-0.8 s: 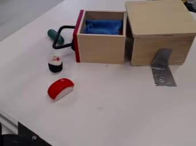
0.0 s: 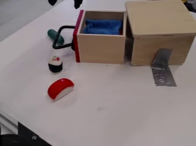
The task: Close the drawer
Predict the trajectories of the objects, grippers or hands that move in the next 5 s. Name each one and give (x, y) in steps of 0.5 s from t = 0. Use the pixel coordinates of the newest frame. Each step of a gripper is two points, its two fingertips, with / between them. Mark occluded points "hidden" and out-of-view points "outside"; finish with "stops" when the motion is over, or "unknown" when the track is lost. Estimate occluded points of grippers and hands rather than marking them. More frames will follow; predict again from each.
wooden drawer with red front: (98, 37) (98, 37) (98, 37) (98, 37) (98, 37) (98, 37) (100, 37) (100, 37) (101, 37) (102, 37) (103, 38)
black robot gripper: (52, 6)/(76, 9) (44, 11)/(68, 14) (41, 18)/(64, 21) (39, 26)/(61, 29) (40, 31)/(62, 34) (43, 34)/(65, 39) (47, 36)/(69, 41) (48, 37)/(69, 42) (49, 37)/(70, 42) (49, 37)/(71, 42) (51, 36)/(72, 41)

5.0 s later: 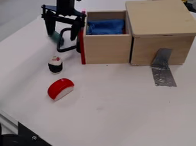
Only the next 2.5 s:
wooden drawer with red front: (103, 38) (103, 38) (106, 38) (114, 39) (129, 39) (142, 39)
black robot gripper: (51, 36)/(72, 41) (52, 33)/(73, 38) (56, 32)/(76, 37) (63, 35)/(83, 41) (80, 35)/(99, 43) (96, 34)/(115, 44)

